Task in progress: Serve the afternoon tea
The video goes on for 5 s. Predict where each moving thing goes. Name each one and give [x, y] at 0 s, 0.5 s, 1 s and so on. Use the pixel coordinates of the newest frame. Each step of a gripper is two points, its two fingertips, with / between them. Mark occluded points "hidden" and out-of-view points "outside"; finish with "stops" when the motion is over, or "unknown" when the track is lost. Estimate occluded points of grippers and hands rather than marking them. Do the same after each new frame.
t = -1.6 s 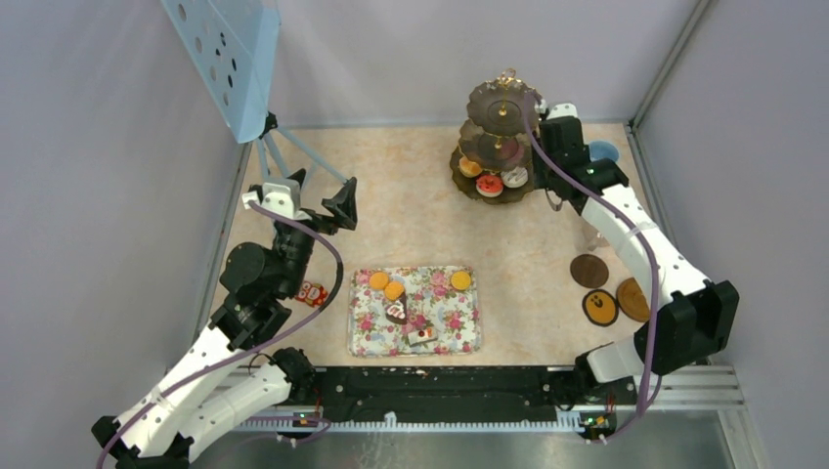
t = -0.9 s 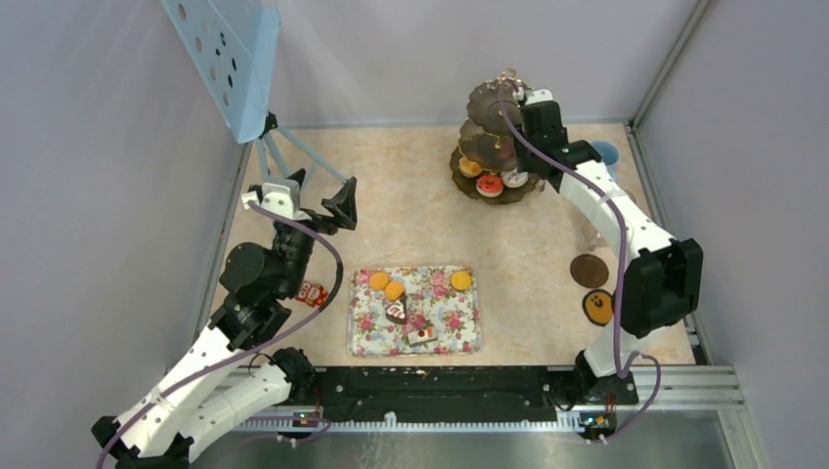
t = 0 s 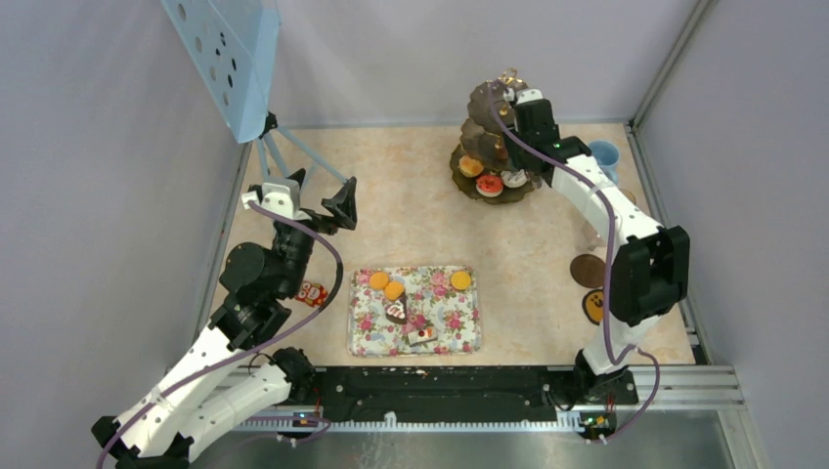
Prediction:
black serving tongs: [525, 141] [495, 211] [465, 281] [447, 328] [448, 336] stops
robot's right gripper: [520, 159]/[542, 154] [533, 185]/[555, 180] [455, 302]/[465, 283] [466, 333]/[468, 313] [468, 337]/[468, 316] [465, 337]/[465, 317] [466, 337]/[465, 320] [466, 338]/[466, 321] [470, 335]/[471, 318] [469, 338]/[470, 321] [464, 344]/[465, 325]

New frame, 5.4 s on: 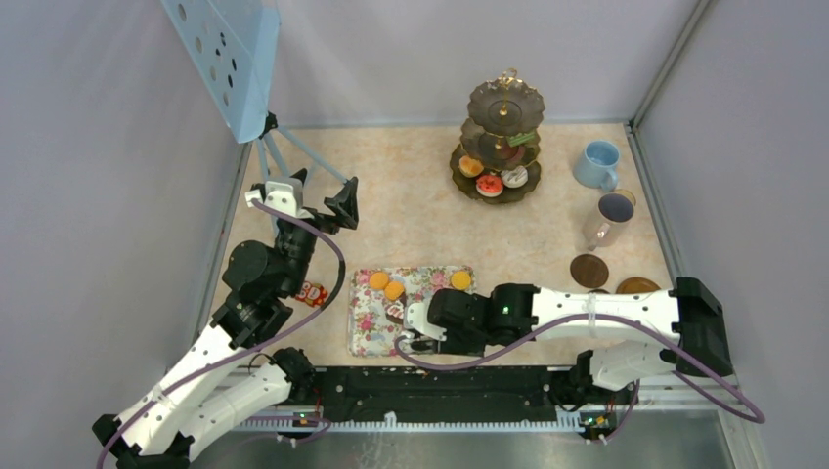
black serving tongs: [444, 342] [444, 341] [443, 339] [439, 337] [435, 330] [435, 325] [434, 322] [432, 319] [431, 317] [443, 294] [467, 251]
triangular chocolate cake slice: [396, 310] [396, 310] [396, 310] [396, 310] [396, 310] [396, 310] [396, 310] [396, 308] [395, 306] [410, 277] [439, 221]
robot's right gripper: [463, 343]/[463, 324] [463, 340]/[464, 324] [458, 341]/[460, 325] [458, 343]/[460, 327] [452, 334]/[456, 319] [442, 327]/[449, 309] [440, 325]/[449, 302] [441, 324]/[448, 301] [438, 322]/[444, 302] [445, 320]/[451, 303] [468, 250]/[482, 239]

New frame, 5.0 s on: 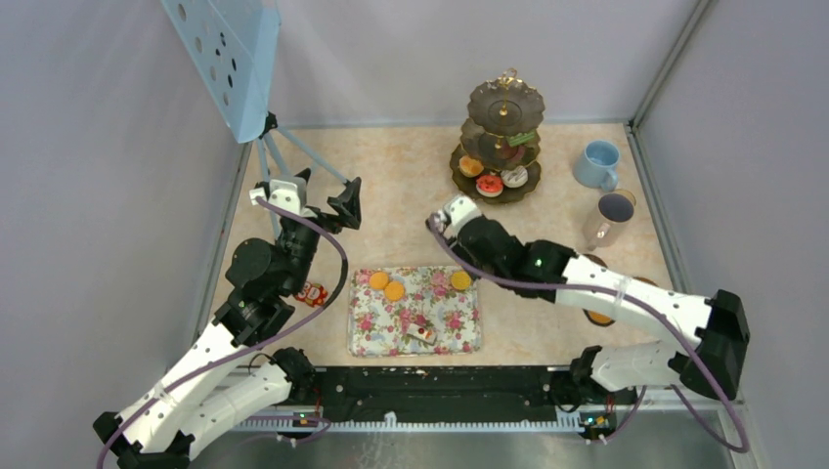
black serving tongs: [466, 254] [480, 180] [485, 161] [488, 156] [489, 153] [489, 170] [457, 277] [446, 338] [457, 344] [464, 327] [464, 305]
triangular chocolate cake slice: [438, 224] [463, 140] [473, 117] [475, 112] [478, 108] [481, 135] stops
rectangular layered cake with cherry: [421, 334] [421, 334] [421, 334] [421, 334] [421, 334] [421, 334] [421, 334] [421, 334] [422, 332] [430, 309] [439, 280]
robot's right gripper: [467, 256]/[481, 244] [478, 184]/[494, 179] [486, 173]/[502, 170] [481, 168]/[499, 166] [478, 166]/[499, 163] [480, 181]/[500, 177] [443, 286]/[451, 273] [451, 352]/[457, 340] [458, 352]/[465, 342] [468, 336]/[478, 325] [467, 314]/[479, 304]

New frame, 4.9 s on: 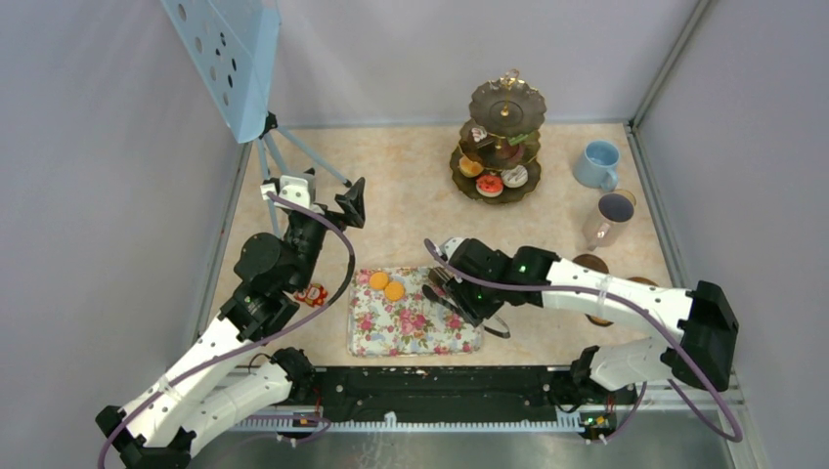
black serving tongs: [465, 307] [459, 296] [465, 297] [461, 304] [447, 316] [465, 307] [467, 310] [461, 300] [460, 280] [463, 295] [460, 298]
rectangular layered cake with cherry: [439, 279] [437, 285] [438, 286] [435, 286] [429, 295] [429, 294] [429, 295] [427, 296] [424, 297] [423, 298] [430, 293]
robot's right gripper: [467, 316]/[479, 305] [458, 306]/[470, 296] [466, 303]/[478, 295] [462, 314]/[472, 306] [449, 325]/[458, 316] [472, 303]/[485, 296] [469, 321]/[481, 313] [457, 324]/[467, 316] [464, 287]/[475, 273] [469, 307]/[478, 286] [465, 302]/[474, 281]

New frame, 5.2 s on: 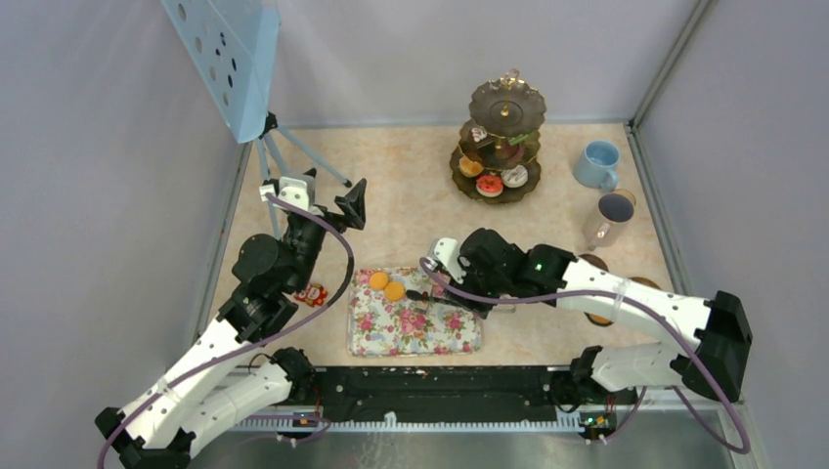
black serving tongs: [460, 298] [460, 302] [460, 306] [462, 303] [491, 237] [509, 192] [505, 182] [501, 172] [500, 172] [509, 179] [459, 253]
rectangular layered cake with cherry: [434, 290] [430, 294] [427, 298] [428, 292] [472, 193] [496, 133] hidden hidden hidden [492, 153] [492, 153]
robot's right gripper: [465, 305]/[474, 284] [464, 311]/[472, 290] [464, 314]/[472, 292] [468, 311]/[472, 299] [496, 242]/[507, 236] [506, 203]/[518, 201] [506, 199]/[517, 197] [501, 188]/[516, 184] [499, 190]/[519, 184] [505, 194]/[526, 187] [474, 250]/[488, 237]

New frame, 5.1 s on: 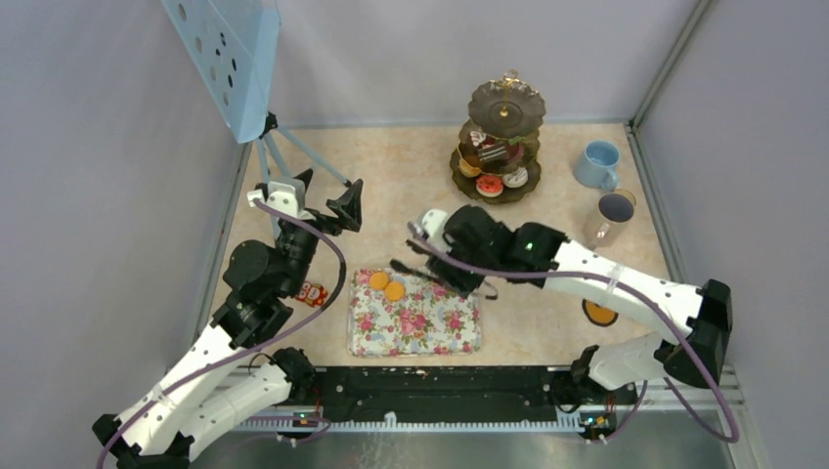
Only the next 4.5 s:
black serving tongs: [444, 276] [433, 292] [427, 297] [428, 293] [437, 280] [451, 261] [439, 275] [423, 296] [423, 302] [421, 304]
robot's right gripper: [448, 284]/[458, 267] [430, 312]/[439, 293] [431, 314]/[439, 295] [435, 312]/[442, 296] [441, 302]/[448, 288] [481, 243]/[492, 234] [433, 293]/[441, 282] [424, 308]/[432, 295] [428, 315]/[437, 299] [427, 317]/[435, 303]

